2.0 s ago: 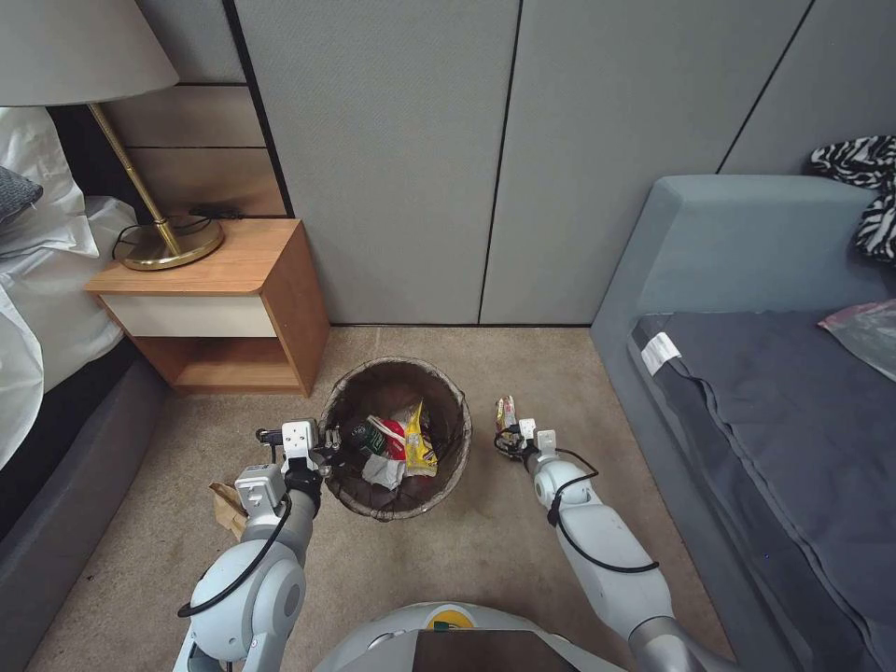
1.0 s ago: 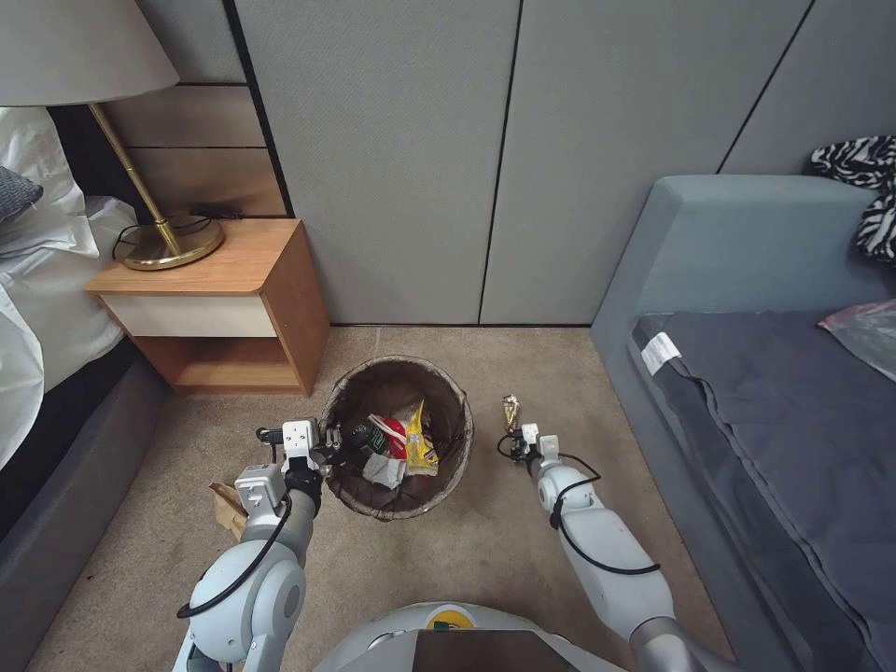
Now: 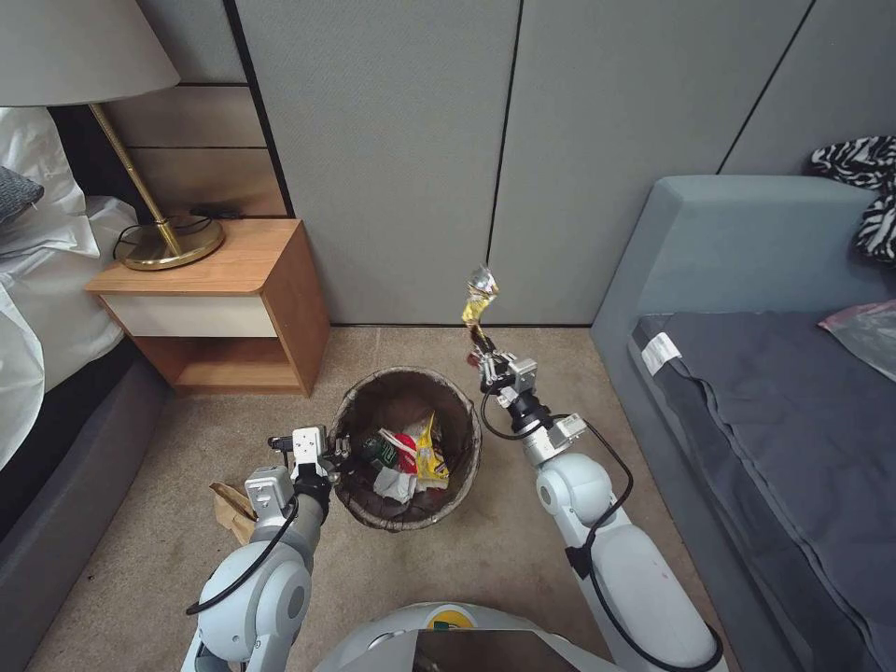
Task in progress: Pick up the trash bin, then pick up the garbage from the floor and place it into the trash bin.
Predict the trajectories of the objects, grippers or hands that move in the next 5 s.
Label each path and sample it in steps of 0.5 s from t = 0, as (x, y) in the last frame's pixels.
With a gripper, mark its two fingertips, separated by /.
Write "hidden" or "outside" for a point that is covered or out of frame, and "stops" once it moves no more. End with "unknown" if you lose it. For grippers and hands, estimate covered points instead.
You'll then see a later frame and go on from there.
gold and silver foil wrapper: (479, 314) (449, 347) (419, 380) (395, 411) (398, 437) (404, 440) (406, 444) (403, 445) stops
brown paper bag: (242, 515) (242, 515) (242, 515) (242, 515) (242, 515) (242, 515) (242, 515) (242, 515) (242, 515) (251, 509) (285, 487)
robot's right gripper: (475, 331)/(475, 331) (409, 369)/(409, 369) (394, 421)/(394, 421) (398, 435)/(390, 444) (413, 422)/(384, 457) (424, 417)/(386, 465) (495, 361)/(437, 395) (567, 384)/(505, 390) (575, 389)/(514, 394) stops

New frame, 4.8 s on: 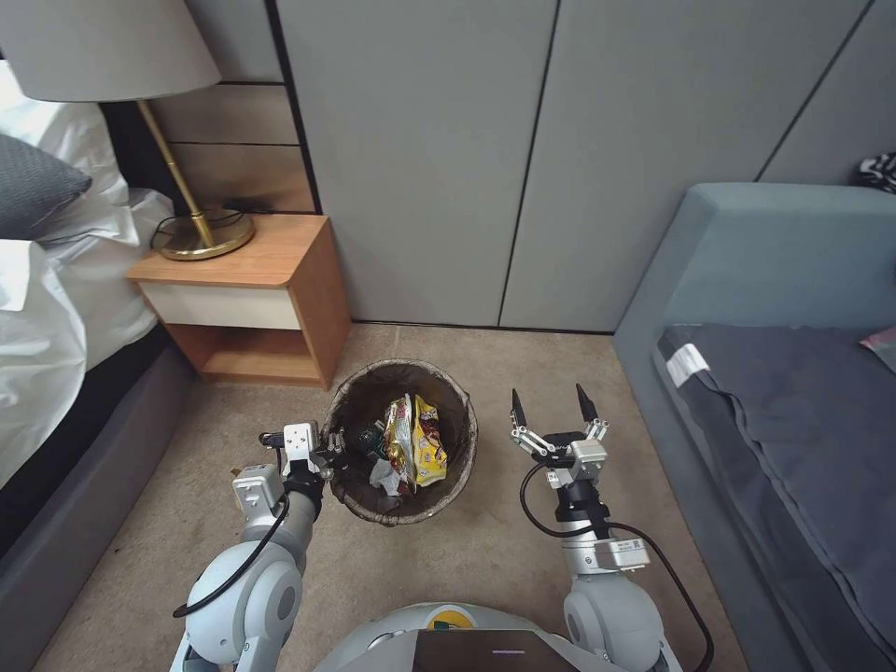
brown paper bag: (265, 500) (295, 480) hidden hidden (498, 451) (542, 461) (557, 469) stops
small red candy wrapper: hidden hidden hidden (354, 527) (404, 510) (444, 505) (456, 505) stops
robot's right gripper: (574, 387)/(514, 392) (575, 385)/(515, 390) (573, 383)/(513, 388) (571, 384)/(512, 390) (571, 382)/(512, 388) (573, 381)/(513, 387) (581, 374)/(521, 379) (606, 360)/(548, 358) (575, 410)/(529, 405) (568, 433)/(526, 430) (569, 440)/(528, 438)

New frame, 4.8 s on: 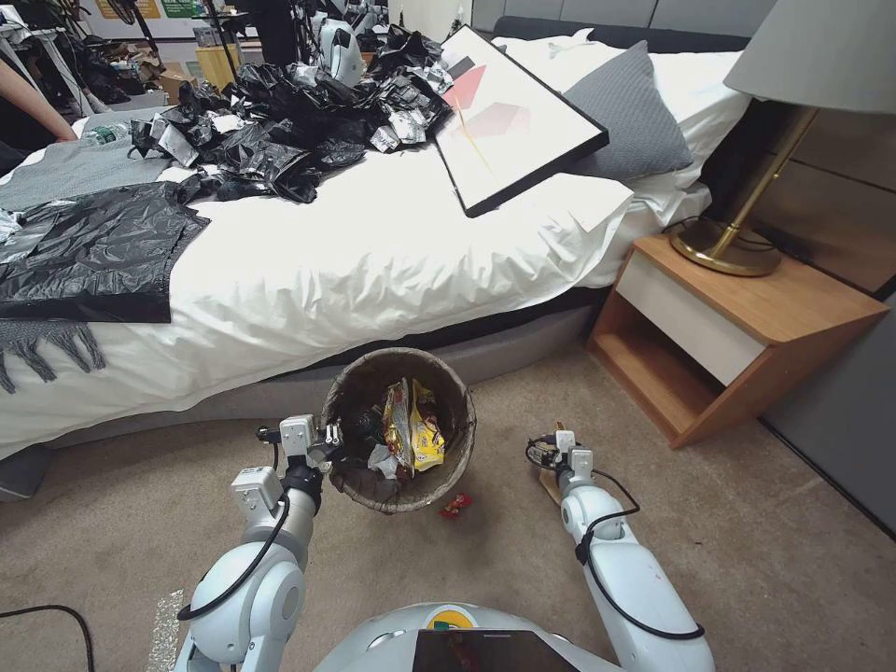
brown paper bag: (557, 469) (557, 469) (558, 467) (560, 460) (562, 437) (542, 398) (490, 337) (456, 347) (425, 375) (411, 391) (413, 406)
robot's right gripper: (568, 441)/(526, 439) (573, 448)/(533, 446) (572, 465)/(543, 463) (562, 466)/(556, 465) (561, 459)/(559, 459) (559, 423)/(558, 423) (516, 319)/(515, 320) (423, 332)/(421, 334) (404, 369)/(402, 371) (405, 374)/(387, 389) (422, 366)/(378, 403)

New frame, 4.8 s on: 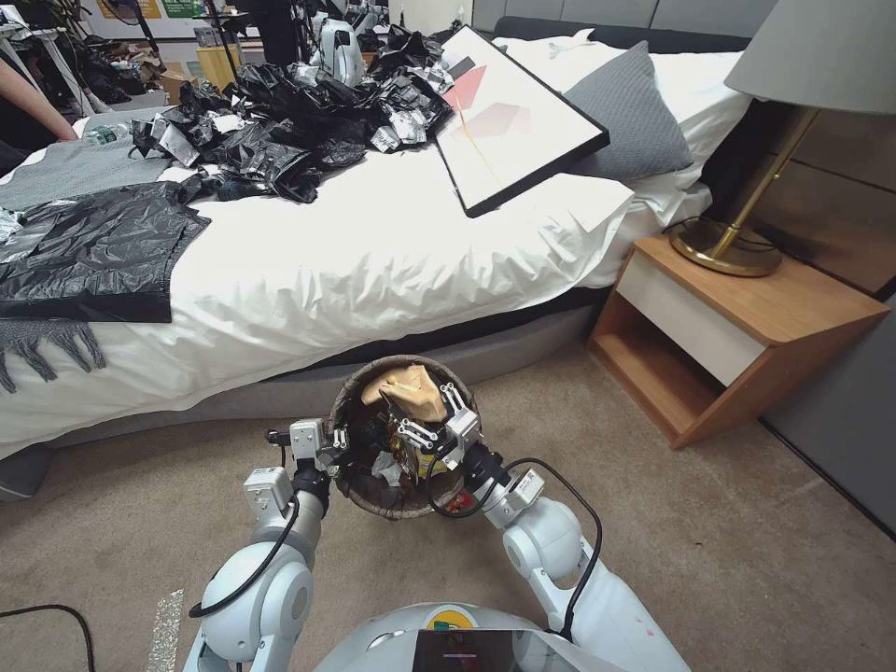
brown paper bag: (407, 396) (420, 422) (424, 427) (421, 423) (419, 419) stops
small red candy wrapper: (456, 505) (456, 505) (456, 505) (456, 505) (456, 505) (459, 505) (470, 507) (485, 511) (499, 516) (512, 520) (514, 521)
robot's left gripper: (347, 409)/(349, 409) (347, 408)/(348, 408) (347, 407)/(349, 407) (344, 404)/(346, 404) (340, 399)/(341, 399) stops
robot's right gripper: (415, 369)/(381, 398) (427, 362)/(379, 403) (442, 347)/(391, 386) (543, 341)/(482, 350) (574, 365)/(512, 369) (570, 362)/(509, 367) (570, 361)/(508, 367) (571, 363)/(510, 368) (570, 364)/(509, 370) (570, 372)/(510, 377) (552, 445)/(500, 447)

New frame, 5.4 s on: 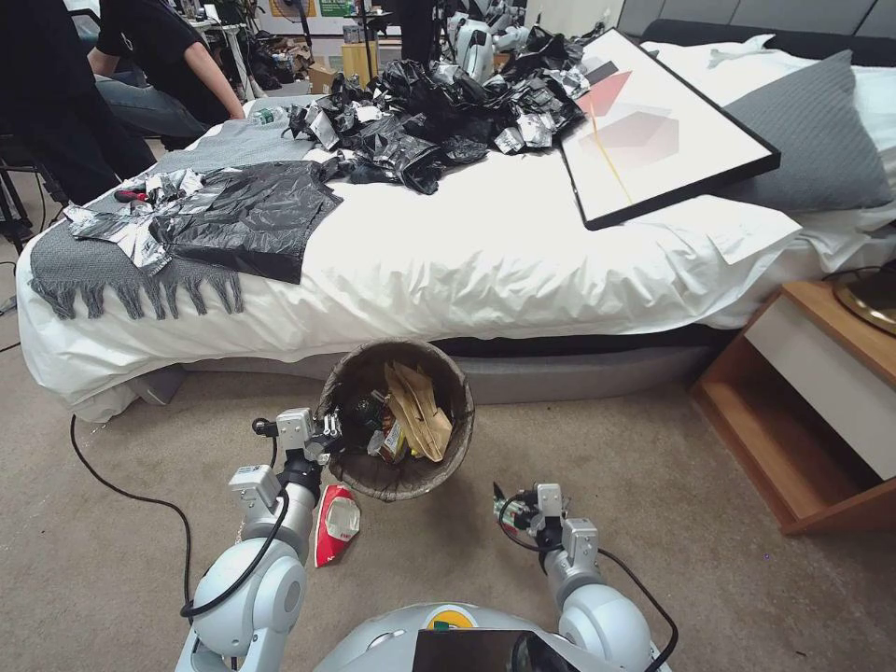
small red candy wrapper: (514, 521) (514, 521) (514, 521) (514, 521) (514, 521) (514, 521) (517, 521) (521, 522) (522, 522) (522, 510) (515, 449)
robot's right gripper: (542, 484)/(494, 485) (539, 510)/(493, 509) (539, 508)/(494, 506) (539, 518)/(496, 515) (538, 527)/(495, 523) (538, 524)/(495, 521) (530, 522)/(498, 520) (522, 526)/(514, 525) (519, 526)/(519, 526) (521, 522)/(521, 522) (525, 496)/(524, 496)

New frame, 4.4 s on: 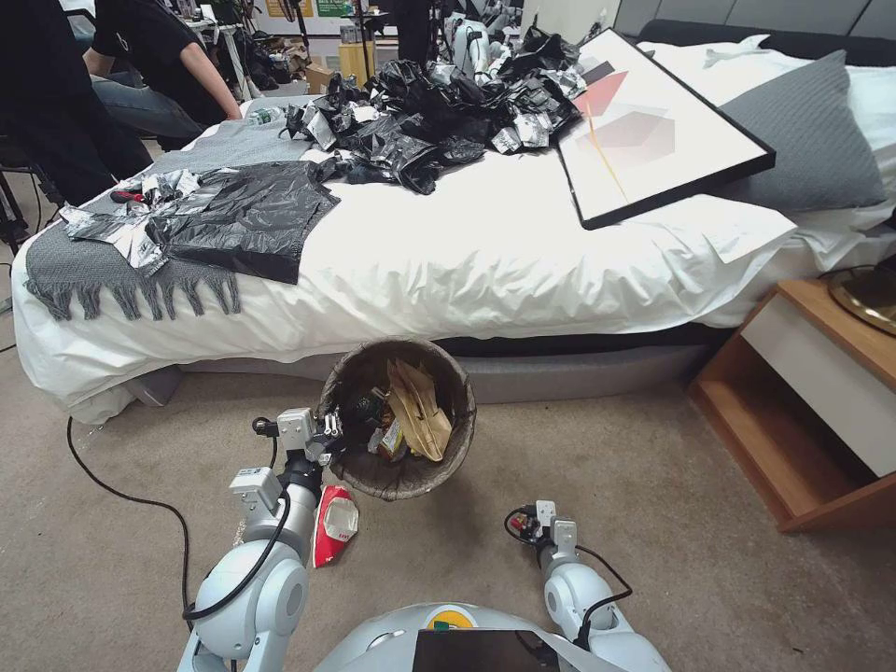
round brown trash bin: (398, 419) (400, 422) (402, 425) (404, 428) (408, 431) (411, 433) (410, 433) (410, 433) (407, 431) (403, 427) (402, 426)
small red candy wrapper: (524, 522) (517, 461) (510, 400) (493, 358) (436, 390) (407, 421) (400, 440) (399, 467) stops
robot's left gripper: (338, 391)/(340, 391) (338, 392)/(340, 392) (340, 395)/(342, 395) (346, 401)/(347, 401) (353, 405)/(354, 405) (353, 404)/(355, 404) (353, 404)/(354, 403) (353, 403)/(354, 403) (351, 403)/(352, 403) (344, 399)/(345, 399) (343, 398)/(344, 398)
robot's right gripper: (521, 523)/(521, 523) (524, 497)/(524, 497) (541, 401)/(541, 401) (498, 331)/(498, 331) (432, 376)/(431, 376) (411, 411)/(411, 411) (414, 413)/(396, 430) (432, 404)/(388, 445) (475, 358)/(417, 395) (559, 377)/(495, 385) (565, 394)/(503, 400)

